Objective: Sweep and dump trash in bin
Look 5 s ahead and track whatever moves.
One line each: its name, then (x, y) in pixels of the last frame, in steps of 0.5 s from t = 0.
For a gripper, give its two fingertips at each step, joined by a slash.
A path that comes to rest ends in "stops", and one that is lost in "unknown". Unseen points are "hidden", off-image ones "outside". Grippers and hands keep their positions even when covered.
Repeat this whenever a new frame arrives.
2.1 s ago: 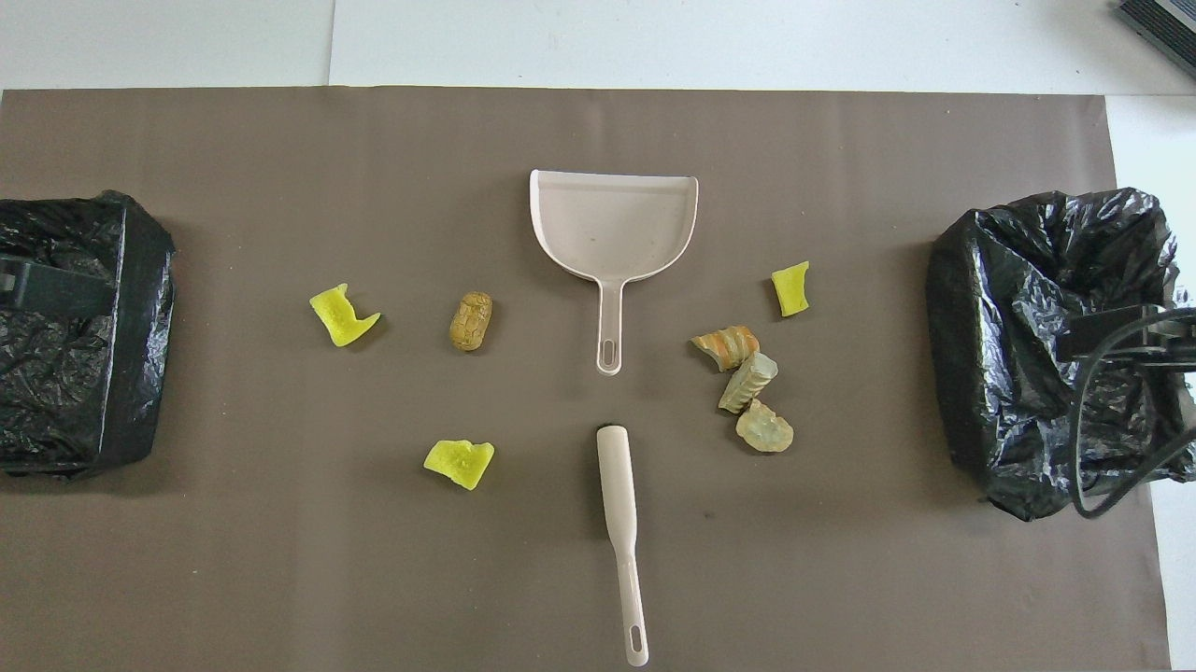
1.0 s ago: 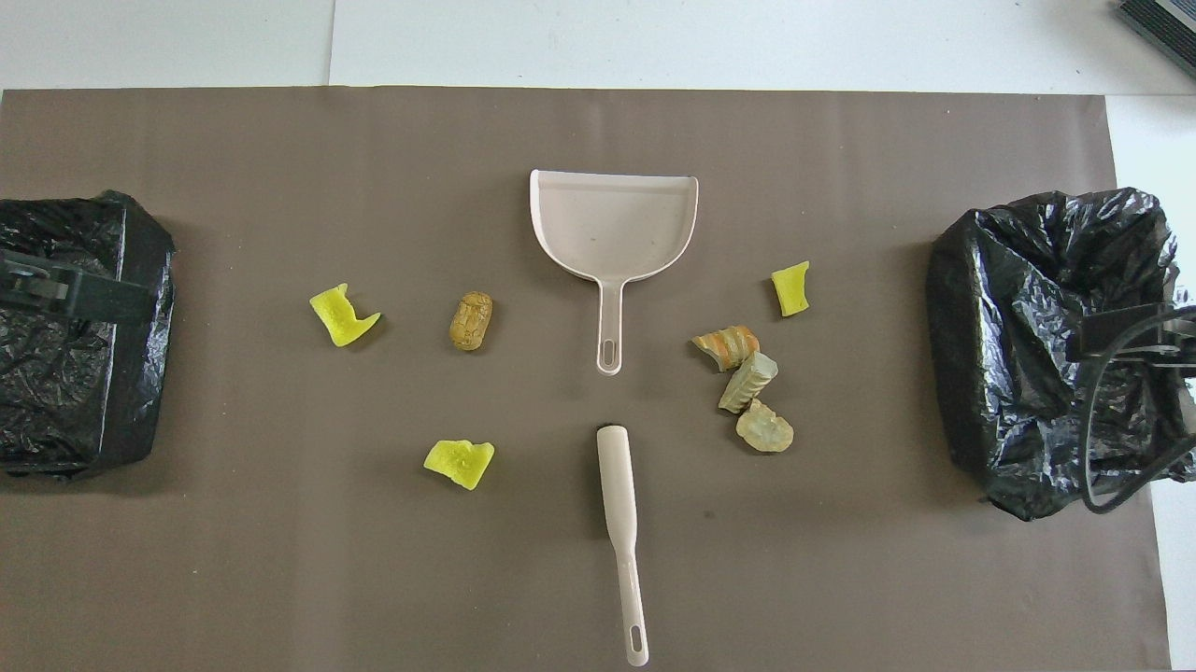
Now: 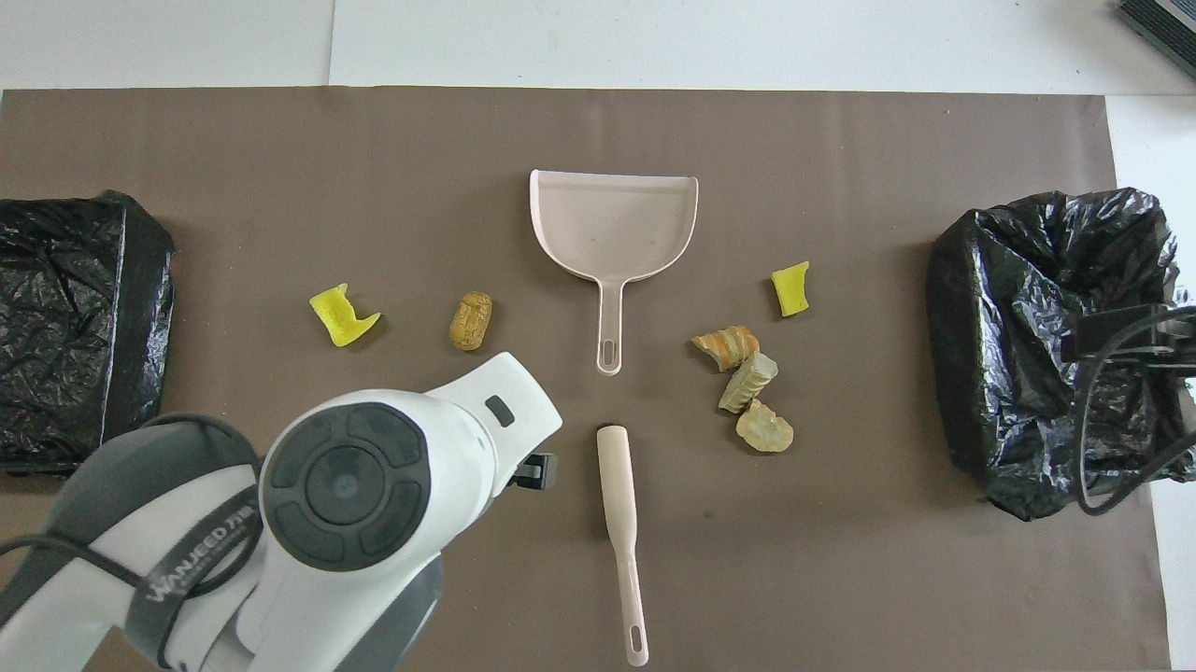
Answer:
beige hand brush: (622, 538) (622, 538) (622, 538) (622, 538) (619, 536) (583, 519) (486, 445) (339, 365) (263, 356) (280, 371) (294, 362)
robot's left gripper: (521, 460)/(431, 450) (620, 525)/(541, 522) (660, 562)/(586, 561) (657, 579)/(593, 581) (635, 575)/(616, 578) (600, 564)/(580, 567) (493, 480)/(472, 482) (343, 402)/(323, 402) (263, 398)/(242, 397) (279, 410)/(260, 409) (293, 402)/(274, 402)
robot's right gripper: (1177, 362)/(1072, 349) (1177, 362)/(1072, 349) (1177, 362)/(1072, 349) (1177, 362)/(1072, 349) (1177, 362)/(1072, 349) (1177, 362)/(1072, 349) (1178, 363)/(1072, 349) (1093, 337)/(992, 331) (833, 293)/(750, 283) (676, 293)/(606, 277) (644, 319)/(576, 313)

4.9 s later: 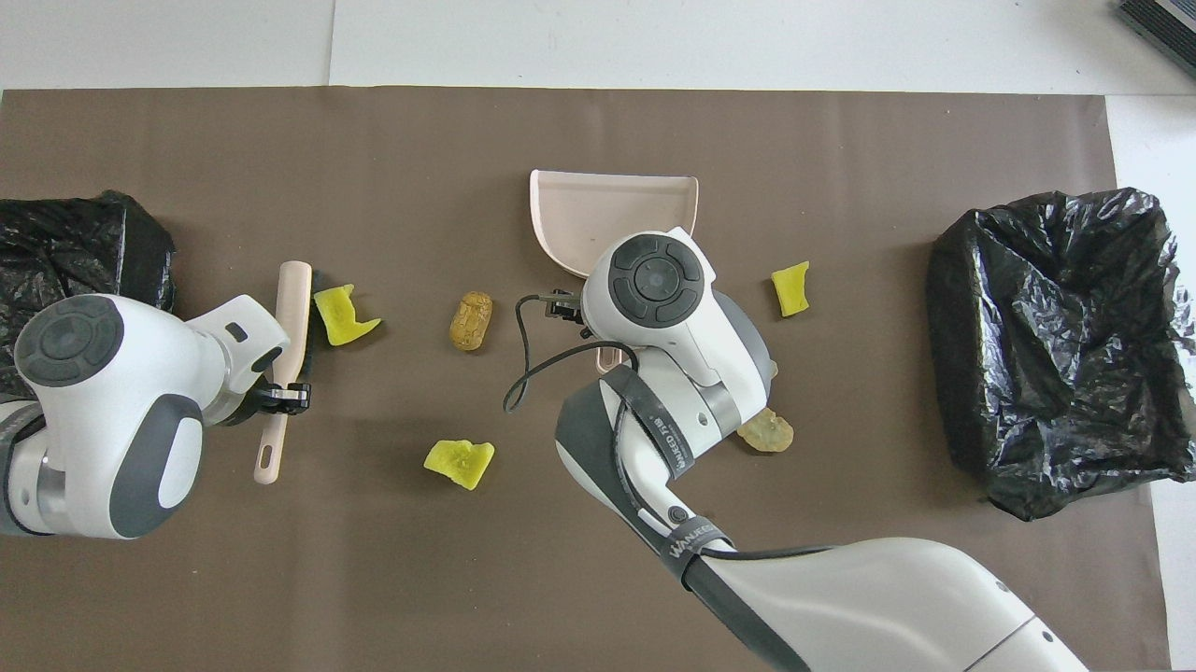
beige dustpan: (613, 239) (613, 239) (614, 231) (633, 255) (628, 339) (620, 383) (631, 366) (626, 371) (619, 370) (617, 370) (606, 379)
beige hand brush: (286, 366) (317, 353) (335, 347) (352, 347) (382, 352) (398, 357) (423, 366) (444, 374) (506, 398) (498, 407) (430, 438)
yellow sponge scrap: (344, 317) (362, 310) (377, 305) (395, 304) (424, 310) (438, 315) (464, 321) (488, 329) (559, 349) (570, 347) (571, 355)
brown oval nugget: (471, 321) (471, 321) (471, 321) (471, 321) (474, 320) (479, 319) (500, 319) (521, 325) (596, 336) (616, 341) (616, 347)
robot's left gripper: (288, 404)/(269, 404) (318, 391)/(299, 392) (344, 383)/(325, 384) (358, 384)/(339, 384) (391, 390)/(373, 391) (404, 394)/(385, 394) (431, 405)/(412, 404) (447, 412)/(428, 410) (504, 436)/(485, 432) (510, 445)/(490, 442) (439, 474)/(418, 475)
robot's right gripper: (638, 320)/(570, 310) (647, 319)/(581, 314) (629, 314)/(606, 313) (699, 328)/(674, 337) (743, 387)/(732, 411) (727, 393)/(723, 418) (742, 374)/(736, 398) (730, 378)/(725, 401) (709, 383)/(703, 406) stops

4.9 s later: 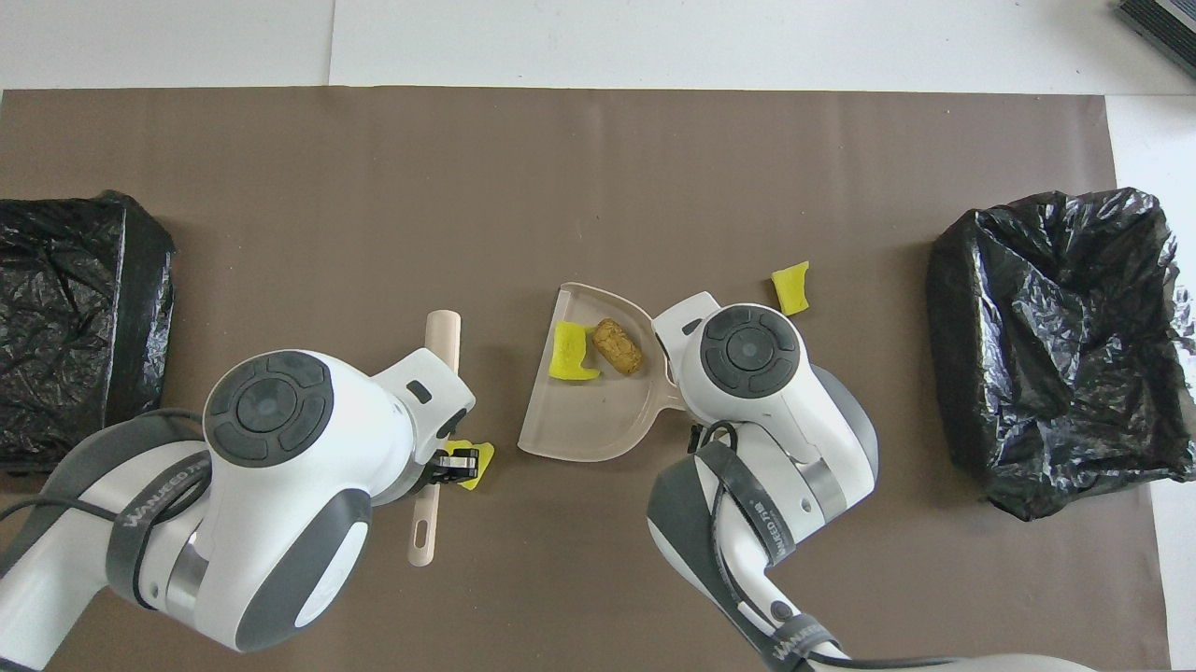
beige dustpan: (607, 377) (600, 390) (600, 390) (600, 390) (600, 390) (601, 390) (614, 380) (700, 314) (870, 263) (1047, 281) (1130, 312)
beige hand brush: (434, 431) (402, 494) (418, 527) (465, 470) (514, 458) (532, 467) (513, 479) (498, 483) (522, 553) (554, 615) (556, 624)
yellow sponge scrap: (572, 353) (565, 369) (564, 370) (564, 370) (570, 376) (580, 384) (594, 375) (678, 308) (846, 257) (1019, 275) (1074, 314)
brown oval nugget: (617, 345) (607, 358) (607, 358) (607, 358) (607, 358) (613, 354) (627, 344) (714, 278) (887, 227) (1063, 241) (1100, 274)
yellow sponge scrap: (460, 461) (460, 461) (461, 461) (488, 429) (543, 418) (569, 426) (584, 421) (661, 356) (822, 311) (995, 335) (1082, 375)
robot's left gripper: (443, 470)/(421, 470) (419, 526)/(399, 533) (446, 556)/(427, 567) (495, 497)/(479, 507) (533, 481)/(515, 487) (550, 503)/(531, 505) (522, 517)/(502, 519) (508, 516)/(487, 518) (527, 585)/(506, 588) (582, 670)/outside (572, 670)/outside
robot's right gripper: (707, 389)/(701, 412) (703, 391)/(700, 415) (703, 391)/(701, 414) (703, 391)/(701, 414) (703, 391)/(701, 414) (703, 391)/(701, 414) (706, 389)/(703, 412) (806, 327)/(800, 351) (993, 279)/(986, 304) outside outside

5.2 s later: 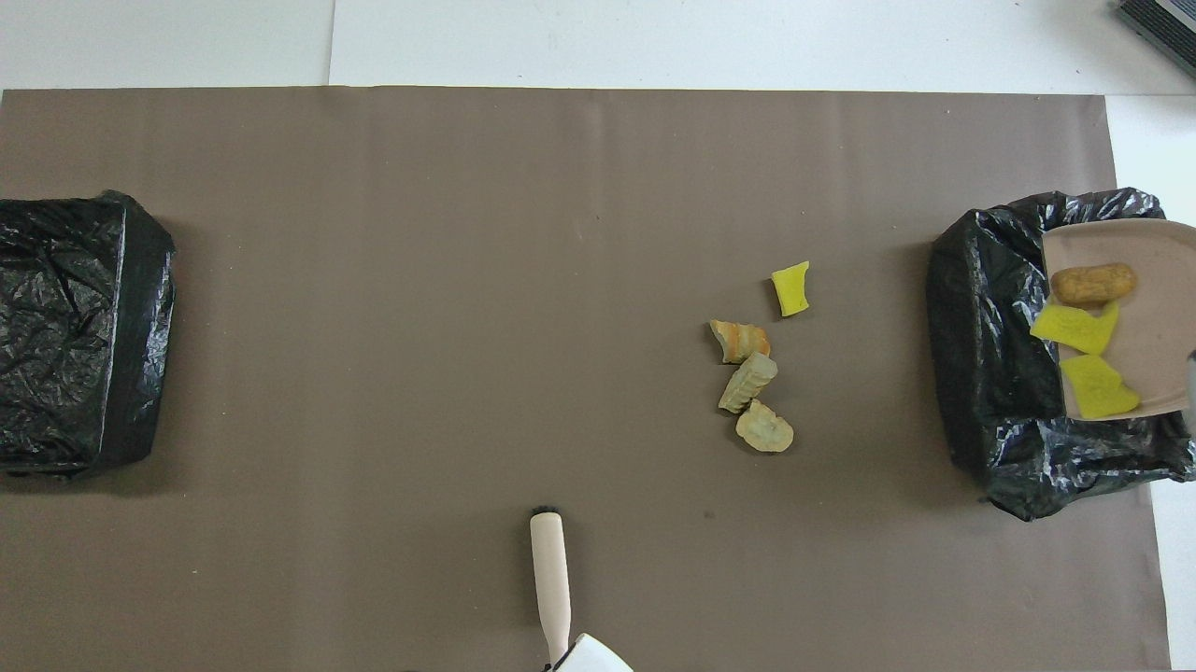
beige dustpan: (1144, 321) (1133, 306) (1160, 306) (1071, 293) (859, 248) (708, 224) (602, 228) (540, 250) (525, 259) stops
yellow sponge scrap: (1076, 327) (1025, 332) (1028, 323) (1028, 323) hidden (1028, 323) stops
brown oval nugget: (1093, 284) (1012, 289) (1011, 278) (1011, 278) hidden (1011, 278) stops
yellow sponge scrap: (1099, 386) (1049, 385) (1039, 381) (1039, 381) hidden (1039, 381) stops
robot's left gripper: (571, 670)/outside (562, 653)/(542, 656) (543, 537)/(465, 544) (420, 379)/(327, 370) (243, 297)/(127, 278) (139, 287)/(17, 263) (114, 283)/outside (73, 280)/outside (61, 296)/outside (95, 272)/outside (320, 251)/(228, 221)
robot's right gripper: outside outside outside outside (966, 327)/(942, 350) (750, 320)/(725, 328) (610, 325)/(585, 327) (541, 335)/(517, 333) (550, 339)/(493, 335) (580, 366)/(503, 362) (592, 528)/(513, 533)

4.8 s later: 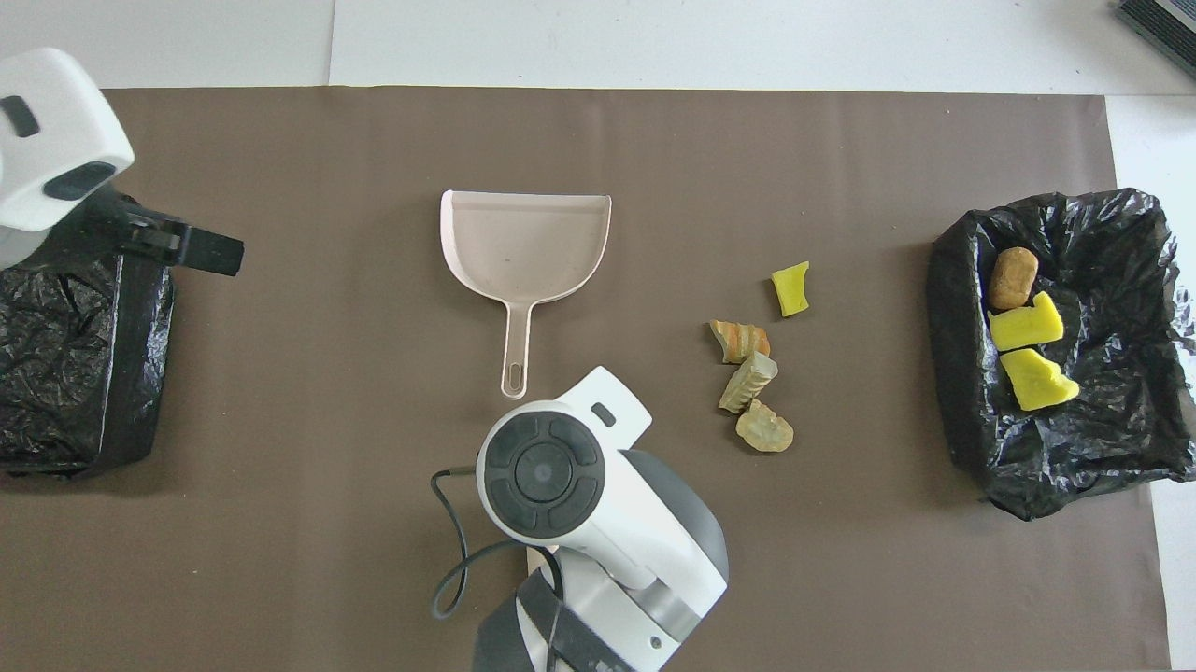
beige dustpan: (525, 259) (525, 259) (525, 259) (525, 259) (525, 259) (529, 246) (540, 252) (556, 273) (559, 311) (564, 349) (571, 386)
beige hand brush: hidden (546, 603) (546, 603) (546, 603) (546, 603) (547, 603) (617, 577) (729, 536) (860, 461) (863, 391) (843, 325)
robot's left gripper: (229, 255)/(123, 228) (408, 275)/(329, 243) (521, 302)/(449, 283) (533, 328)/(471, 315) (534, 340)/(493, 332) (513, 332)/(491, 326) (508, 328)/(486, 317) (486, 334)/(471, 315) (472, 353)/(463, 330) (470, 410)/(463, 386) (472, 433)/(466, 409)
robot's right gripper: (594, 457)/(514, 457) (596, 598)/(517, 603) (589, 661)/outside outside outside outside outside (737, 653)/(714, 658) (904, 555)/(881, 559) (911, 417)/(889, 422) (872, 369)/(854, 376)

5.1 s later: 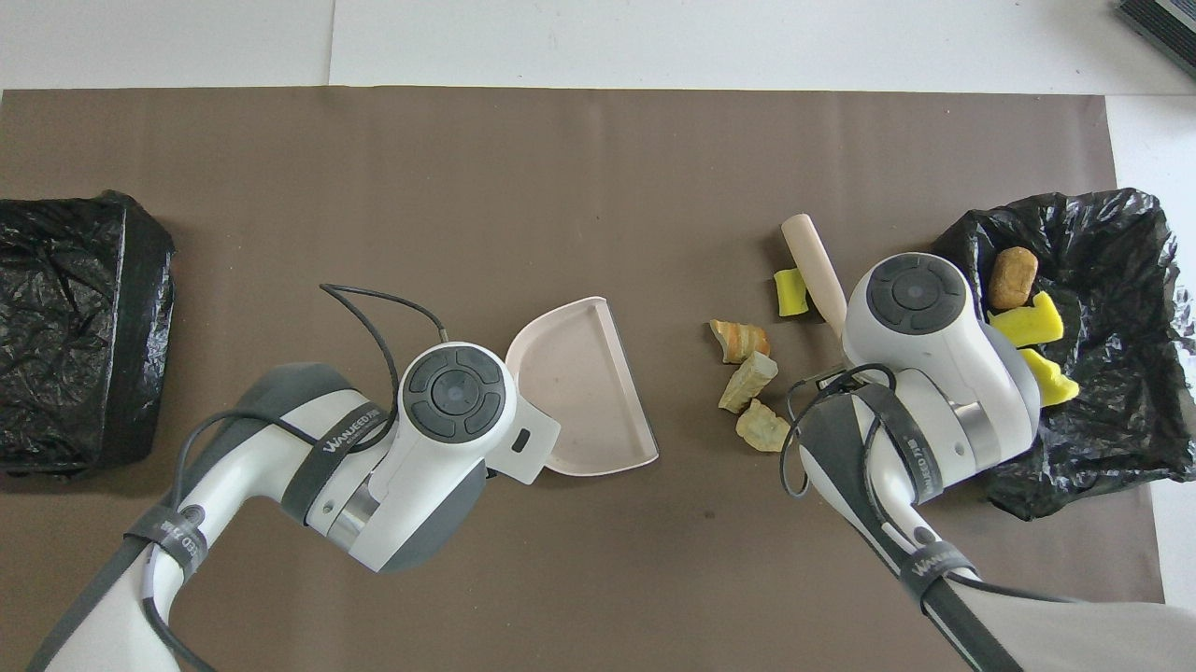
beige dustpan: (572, 392) (572, 392) (572, 392) (568, 394) (559, 405) (551, 430) (553, 448) stops
beige hand brush: (839, 314) (753, 376) (677, 406) (680, 384) (793, 434) (823, 487) (738, 503) (670, 498) (690, 481) (681, 452) (635, 465)
small yellow sponge scrap: (790, 291) (704, 346) (636, 381) (593, 372) (583, 382) (577, 408) (576, 425) (572, 427) (572, 424) (572, 424) (561, 427)
orange striped pastry piece: (740, 340) (672, 382) (618, 431) (592, 437) (578, 447) (574, 473) (580, 489) (582, 488) (583, 486) (583, 484) (572, 491)
ridged pastry piece: (747, 383) (711, 410) (670, 454) (680, 457) (680, 457) (680, 457) (663, 462) (628, 470) (629, 469) (630, 467) (619, 485)
pale round pastry piece: (764, 427) (766, 422) hidden hidden (768, 422) (768, 422) (683, 422) (620, 417) (623, 412) (624, 408) (596, 426)
robot's left gripper: (472, 433)/(466, 409) (472, 433)/(466, 409) (472, 433)/(466, 409) (471, 436)/(465, 413) (464, 439)/(459, 416) (446, 462)/(442, 437) (457, 499)/(449, 475) stops
robot's right gripper: (871, 375)/(853, 382) (788, 437)/(770, 444) (705, 478)/(686, 482) (694, 467)/(675, 469) (833, 514)/(812, 515) (864, 575)/(844, 575) (768, 588)/(748, 591) (661, 589)/(643, 590) (698, 577)/(678, 581) (731, 511)/(713, 519) (666, 546)/(648, 553)

